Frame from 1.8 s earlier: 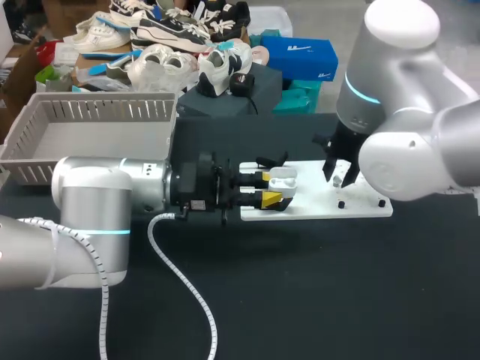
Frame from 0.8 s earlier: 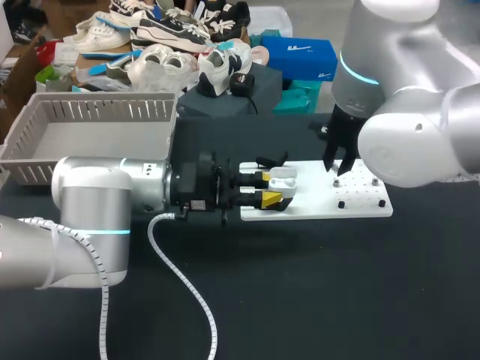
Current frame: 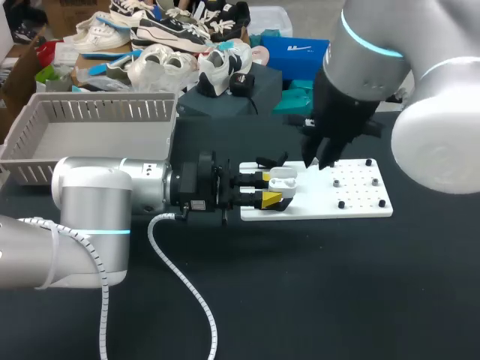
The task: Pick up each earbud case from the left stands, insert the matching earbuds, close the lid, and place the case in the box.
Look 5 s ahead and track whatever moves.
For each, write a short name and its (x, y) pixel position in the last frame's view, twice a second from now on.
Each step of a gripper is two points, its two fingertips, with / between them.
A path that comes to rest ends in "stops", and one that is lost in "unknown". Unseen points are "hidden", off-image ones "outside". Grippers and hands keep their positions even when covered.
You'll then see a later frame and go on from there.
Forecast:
white earbud: (315, 164) (287, 169) (284, 170) (282, 172) (281, 173) (279, 174) (279, 176) (281, 178) (281, 180) stops
robot's right gripper: (312, 165)/(321, 166) (284, 168)/(291, 168) (279, 174)/(287, 174) (279, 173)/(287, 173) (278, 174)/(286, 173) (275, 174)/(282, 172) (276, 176)/(283, 175) (278, 177)/(285, 176) (277, 179)/(284, 178) (277, 182)/(284, 181) (269, 182)/(289, 179)

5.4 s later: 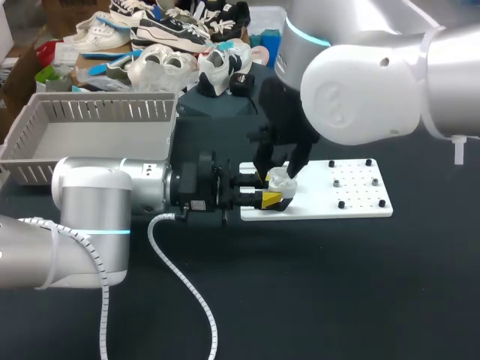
white earbud case: (283, 183) (283, 183) (283, 183) (283, 183) (283, 183) (283, 183) (283, 183) (283, 183) (283, 184) (281, 185) (266, 176)
robot's left gripper: (281, 185)/(281, 195) (281, 185)/(281, 195) (281, 185)/(281, 195) (281, 185)/(281, 195) (281, 185)/(281, 195) (281, 185)/(281, 195) (281, 185)/(281, 195) (281, 185)/(281, 195) (281, 185)/(281, 196) (281, 185)/(281, 195) (267, 171)/(268, 181)
robot's right gripper: (265, 180)/(290, 175) (274, 185)/(315, 179) (285, 192)/(330, 188) (289, 190)/(333, 188) (283, 187)/(327, 184) (284, 175)/(331, 174) (294, 154)/(342, 160) (291, 157)/(337, 163) (288, 172)/(334, 176) (290, 164)/(339, 167) (299, 172)/(347, 166)

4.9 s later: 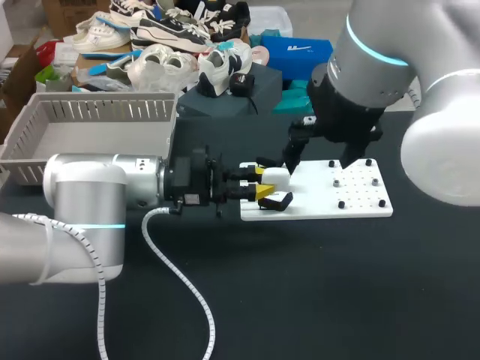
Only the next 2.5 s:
white earbud case: (275, 179) (231, 165) (186, 152) (151, 138) (138, 140) (137, 152)
robot's left gripper: (273, 177)/(274, 187) (234, 156)/(236, 166) (175, 146)/(179, 155) (147, 139)/(153, 146) (124, 131)/(131, 137) (134, 114)/(154, 134)
robot's right gripper: (294, 171)/(343, 165) (307, 174)/(354, 170) stops

